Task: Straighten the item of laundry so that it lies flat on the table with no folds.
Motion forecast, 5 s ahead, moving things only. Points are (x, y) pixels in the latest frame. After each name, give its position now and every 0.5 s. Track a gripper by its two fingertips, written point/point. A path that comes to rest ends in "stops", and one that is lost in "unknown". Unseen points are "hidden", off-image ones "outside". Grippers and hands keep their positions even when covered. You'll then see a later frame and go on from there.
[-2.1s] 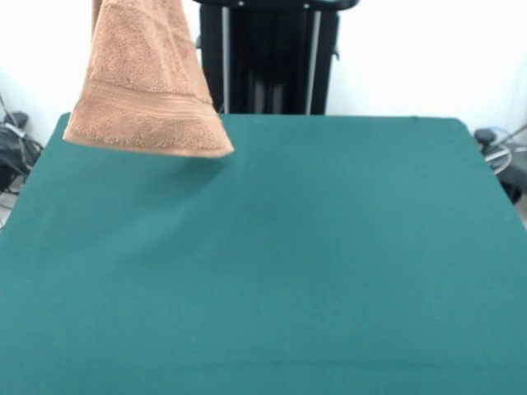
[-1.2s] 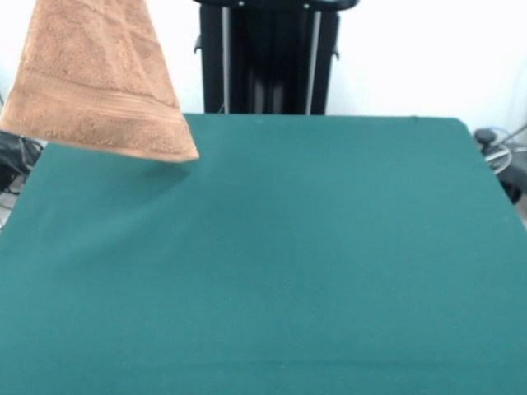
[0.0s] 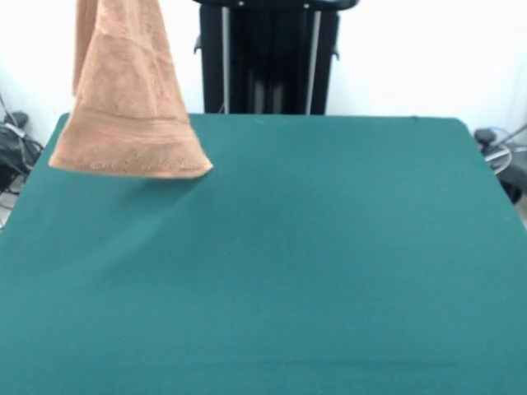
orange towel: (128, 100) (143, 95) (140, 99) (152, 99) (160, 93) (186, 79) (229, 75) (252, 79) (313, 70) (300, 110) (295, 120)

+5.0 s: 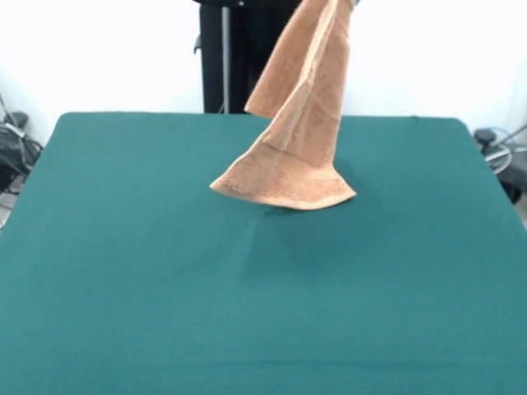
orange towel: (295, 120) (325, 111) (359, 100) (395, 110) (436, 127) (473, 151) (475, 174) (473, 178) (445, 188) (427, 197) (402, 204)
gripper: outside outside outside outside outside outside outside outside (505, 10)/(505, 10) (464, 30)/(464, 30) (435, 49)/(435, 49)

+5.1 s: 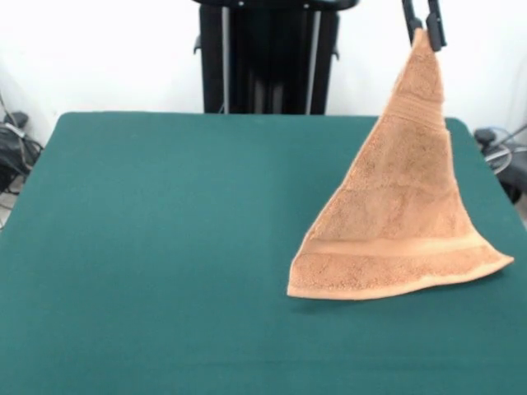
orange towel: (397, 205) (385, 207) (372, 216) (357, 226) (344, 234) (337, 238) (328, 237) (325, 238) (323, 239) (320, 240) (318, 242)
gripper: (432, 48)/(432, 48) (394, 49)/(394, 49) (362, 51)/(362, 51) (315, 61)/(315, 61) (294, 85)/(294, 85) (281, 102)/(281, 102) (251, 122)/(251, 122) (233, 138)/(233, 138) (226, 147)/(226, 147) (219, 163)/(219, 163) (211, 174)/(211, 174)

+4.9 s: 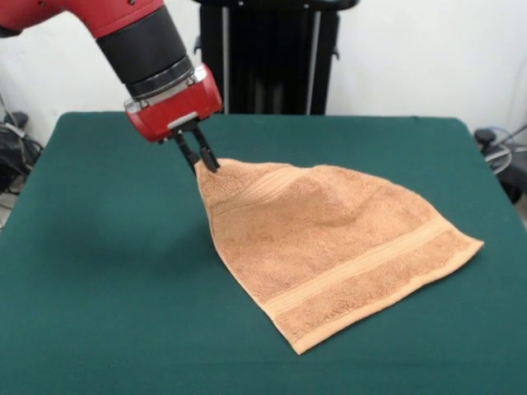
orange towel: (319, 242) (315, 242) (306, 241) (286, 241) (278, 242) (282, 248) (286, 249) (287, 248) (278, 243) (231, 224) (209, 217)
gripper: (213, 172)/(213, 172) (206, 178)/(206, 178) (183, 170)/(183, 170) (155, 163)/(155, 163) (149, 165)/(149, 165) (170, 185)/(170, 185) (198, 218)/(198, 218) (200, 232)/(200, 232) (171, 166)/(171, 166) (127, 101)/(127, 101) (119, 92)/(119, 92)

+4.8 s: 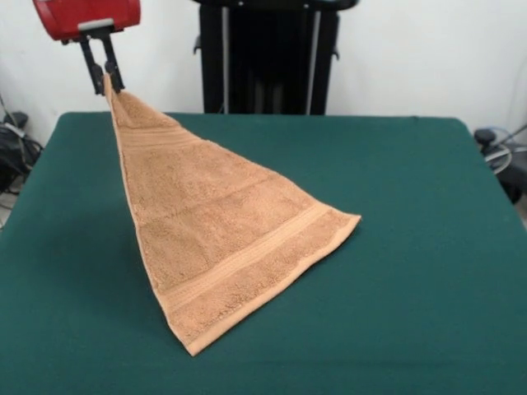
orange towel: (210, 216) (208, 219) (209, 230) (208, 233) (202, 232) (200, 233) (193, 233) stops
gripper: (116, 91)/(116, 91) (126, 92)/(126, 92) (143, 118)/(143, 118) (163, 144)/(163, 144) (166, 137)/(137, 149) (162, 135)/(132, 146) (161, 87)/(127, 99) outside outside (296, 58)/(259, 56) (274, 104)/(238, 104)

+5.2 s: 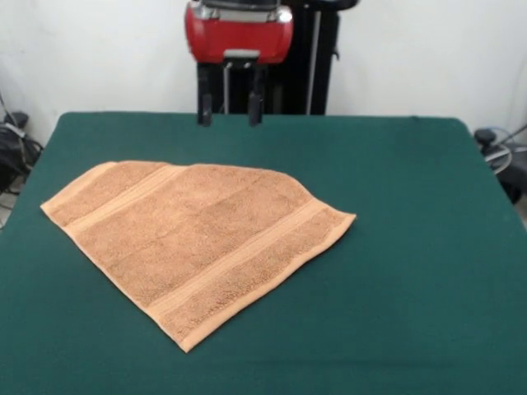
orange towel: (190, 234) (190, 234) (190, 234) (190, 234) (190, 234) (190, 234) (190, 234) (190, 234) (186, 233) (166, 227) (155, 218)
gripper: (248, 125)/(213, 126) (237, 144)/(204, 146) (246, 158)/(213, 161) (276, 193)/(243, 198) (276, 216)/(242, 220) (281, 230)/(248, 235) (304, 257)/(275, 259) (381, 265)/(353, 264) (353, 263)/(324, 260) (259, 241)/(230, 235) (249, 236)/(220, 232)

